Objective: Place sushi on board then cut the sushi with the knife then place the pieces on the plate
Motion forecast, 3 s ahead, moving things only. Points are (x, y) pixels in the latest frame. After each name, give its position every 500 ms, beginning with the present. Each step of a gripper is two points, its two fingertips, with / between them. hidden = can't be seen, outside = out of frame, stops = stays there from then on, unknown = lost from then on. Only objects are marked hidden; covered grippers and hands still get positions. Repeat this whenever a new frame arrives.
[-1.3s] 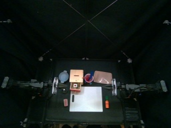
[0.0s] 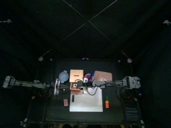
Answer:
robot's right gripper: (79, 89)/(79, 84) (76, 88)/(76, 82) (75, 88)/(76, 82) (75, 88)/(76, 82) (75, 88)/(75, 83) (75, 88)/(75, 83) (73, 86)/(73, 81)

